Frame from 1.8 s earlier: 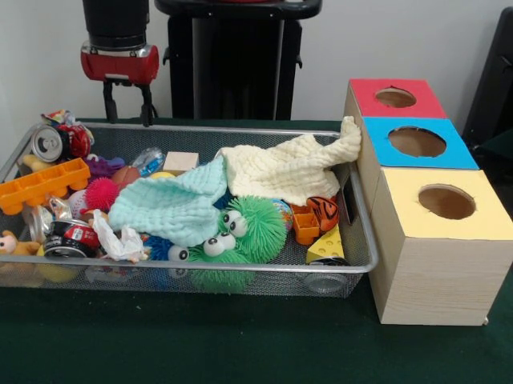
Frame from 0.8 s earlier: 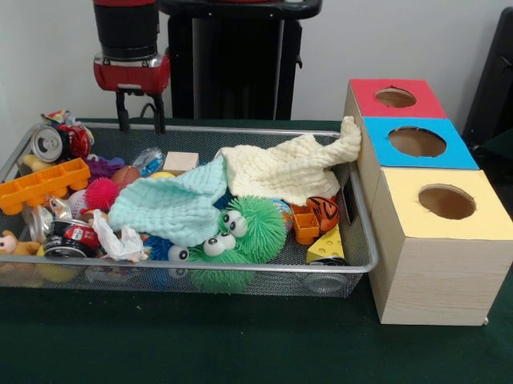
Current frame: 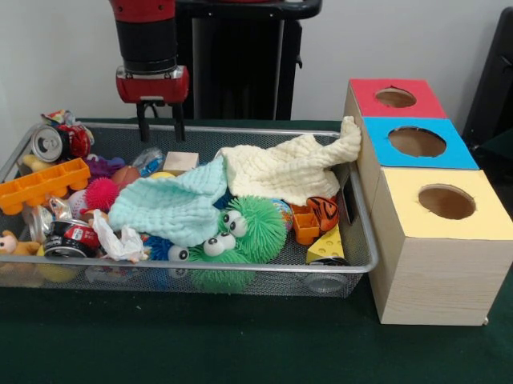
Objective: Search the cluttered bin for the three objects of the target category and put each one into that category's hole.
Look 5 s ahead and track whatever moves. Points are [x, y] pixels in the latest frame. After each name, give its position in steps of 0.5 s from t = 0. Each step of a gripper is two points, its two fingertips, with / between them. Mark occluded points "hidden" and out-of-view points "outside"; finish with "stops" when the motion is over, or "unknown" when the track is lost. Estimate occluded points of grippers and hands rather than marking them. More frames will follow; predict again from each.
gripper: [174, 142]/[148, 142] [169, 142]/[144, 142] [176, 143]/[151, 145] [180, 147]/[156, 148] [172, 150]/[148, 152] [164, 153]/[140, 155] [161, 158]/[137, 159] [151, 164]/[125, 166] [156, 171]/[130, 172] [158, 173]/[132, 174] [150, 172]/[125, 173]

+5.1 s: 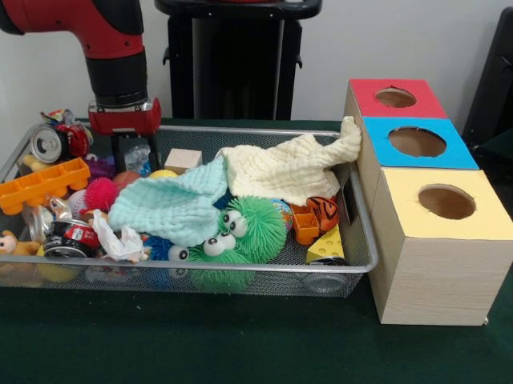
crushed clear plastic bottle: [139, 162] [143, 161] [151, 160] [152, 160] [147, 160] stops
gripper: [148, 172]/[124, 173] [154, 173]/[129, 175] [164, 174]/[139, 176] [166, 174]/[141, 176] [159, 168]/[134, 169] [163, 146]/[138, 148] [164, 140]/[139, 141] [164, 140]/[140, 142] [156, 141]/[131, 142] [152, 141]/[127, 141] [158, 141]/[133, 142]

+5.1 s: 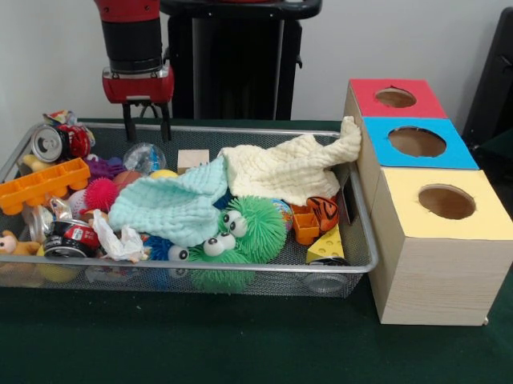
wooden cube: [193, 164] [193, 164] [193, 164] [193, 164] [193, 164] [192, 164] [184, 165] [178, 166] stops
gripper: [161, 141]/[135, 142] [163, 142]/[137, 143] [155, 142]/[130, 143] [156, 144]/[131, 145] [174, 157]/[148, 158] [176, 165]/[151, 167] [161, 164]/[136, 165] [158, 164]/[133, 165] [158, 164]/[133, 164] [148, 154]/[122, 154] [136, 149]/[110, 149]

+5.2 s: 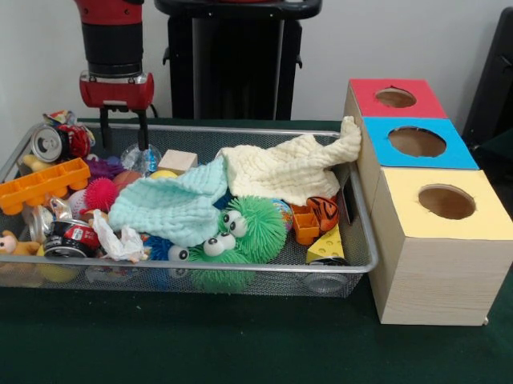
gripper: [136, 149]/[110, 149] [149, 152]/[123, 151] [154, 152]/[129, 152] [155, 152]/[130, 152] [154, 153]/[130, 153] [152, 152]/[128, 152] [133, 146]/[108, 145] [131, 145]/[106, 144] [142, 147]/[116, 147] [154, 150]/[128, 150] [161, 152]/[136, 153]

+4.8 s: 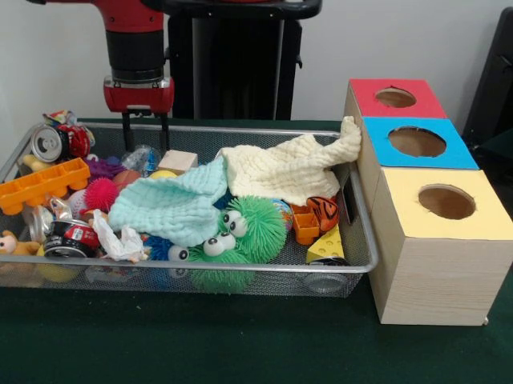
gripper: [158, 151]/[132, 151] [162, 152]/[138, 153] [160, 152]/[136, 153] [150, 151]/[125, 151] [147, 150]/[123, 150] [149, 150]/[125, 150] [153, 154]/[129, 154] [152, 155]/[127, 155] [149, 160]/[124, 160] [152, 182]/[127, 182] [153, 188]/[130, 188]

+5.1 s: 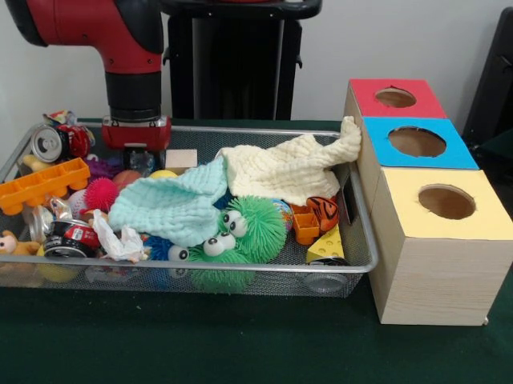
crushed clear plastic bottle: [142, 165] [140, 162] [133, 148] [125, 149] [151, 161] stops
gripper: [149, 188]/[133, 188] [138, 188]/[138, 188] [123, 171]/[123, 171] [106, 141]/[106, 141] [102, 127]/[102, 127] [110, 123]/[110, 123] [127, 128]/[127, 128] [142, 132]/[141, 132] [154, 132]/[128, 131] stops

